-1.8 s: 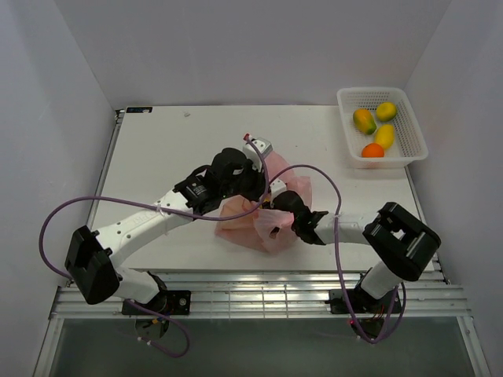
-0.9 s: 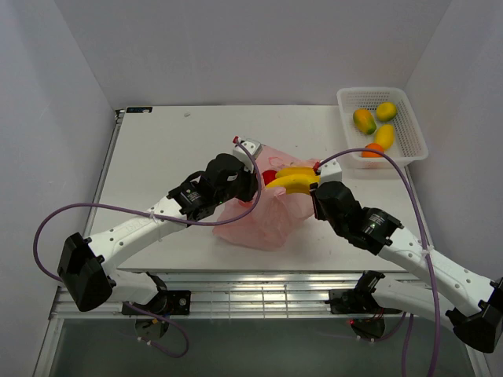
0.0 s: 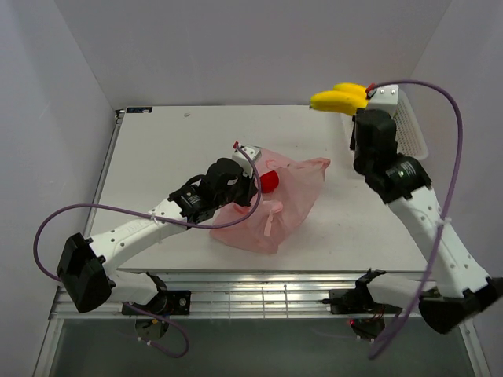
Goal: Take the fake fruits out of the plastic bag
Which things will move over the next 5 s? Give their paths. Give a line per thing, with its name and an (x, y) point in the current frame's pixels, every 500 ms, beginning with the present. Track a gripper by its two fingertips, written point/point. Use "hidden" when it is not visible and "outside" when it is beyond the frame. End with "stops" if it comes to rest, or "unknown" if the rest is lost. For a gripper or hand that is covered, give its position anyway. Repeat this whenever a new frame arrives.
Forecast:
pink plastic bag: (269, 201) (269, 201) (269, 201) (266, 202) (265, 203) (264, 203) (256, 203) (252, 202) (251, 200) (253, 200) (256, 203)
yellow banana bunch: (341, 99) (375, 106) (389, 130) (385, 133) stops
red apple: (268, 181) (268, 181) (268, 182) (268, 183) (269, 182) (268, 183) hidden hidden (243, 181) hidden hidden
robot's right gripper: (363, 130)/(373, 131) (390, 124)/(408, 129) (365, 123)/(391, 129) (269, 210)/(283, 196) (263, 194)/(283, 186) (258, 192)/(279, 185) (247, 186)/(268, 182) (251, 185)/(258, 184) (261, 178)/(264, 177) (311, 172)/(313, 172) (277, 198)/(282, 194)

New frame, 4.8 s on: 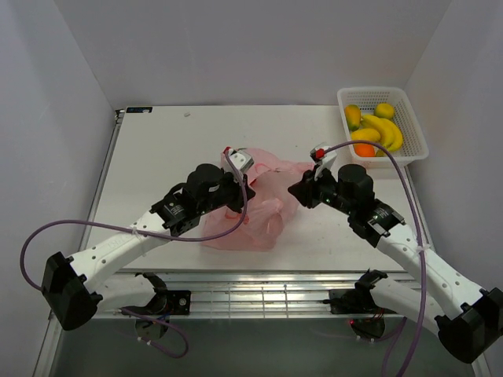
pink plastic bag: (255, 200) (259, 206) (257, 207) (252, 207) (250, 204) (251, 199) (262, 189) (266, 183) (264, 182) (264, 183) (257, 188)
red apple: hidden hidden hidden hidden hidden hidden hidden (268, 170) (266, 171) (265, 175) (263, 184)
dark purple fruit: hidden hidden hidden hidden hidden (306, 170) hidden hidden (402, 148) stops
robot's left gripper: (255, 193)/(255, 193) (268, 191)/(268, 191) (276, 192)/(276, 192) (269, 193)/(269, 193) (252, 203)/(252, 203) (251, 199)/(251, 199) (275, 177)/(275, 177) (234, 164)/(257, 179) (235, 198)/(255, 207) (224, 207)/(247, 208) (219, 216)/(219, 216)
robot's right gripper: (288, 188)/(291, 186) (262, 198)/(274, 193) (249, 201)/(268, 195) (245, 207)/(261, 201) (260, 192)/(280, 185) (306, 160)/(327, 156) (367, 127)/(389, 134) (341, 135)/(366, 137) (270, 188)/(289, 177) (242, 220)/(263, 207) (251, 193)/(274, 186)

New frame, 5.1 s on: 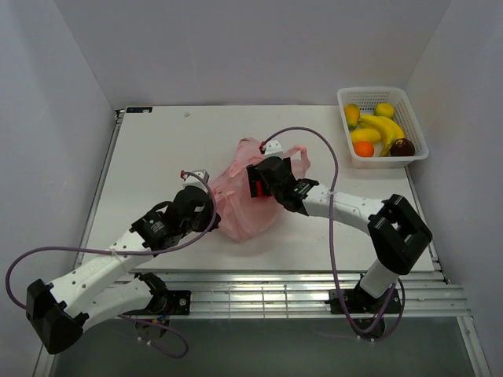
pink plastic bag: (255, 189) (253, 190) (250, 190) (247, 189) (250, 182) (256, 173) (260, 169) (261, 170) (243, 103) (224, 81) (218, 145)
red apple: (263, 186) (257, 186) (255, 187) hidden (267, 178) (327, 143) (360, 118) (358, 120) hidden hidden (357, 122)
robot's left gripper: (219, 217)/(219, 217) (226, 220)/(226, 220) (227, 222)/(227, 222) (229, 224)/(229, 224) (226, 214)/(226, 214) (233, 198)/(233, 198) (236, 196)/(236, 196) (237, 196)/(237, 196) (221, 153)/(221, 153) (176, 120)/(176, 120) (189, 182)/(189, 182)
robot's right gripper: (253, 184)/(276, 179) (248, 188)/(270, 182) (240, 184)/(262, 179) (241, 186)/(263, 180) (246, 185)/(266, 177) (312, 147)/(335, 146) (354, 129)/(378, 133) (295, 151)/(315, 137) (284, 100)/(285, 100) (301, 90)/(301, 90) (273, 160)/(277, 158)

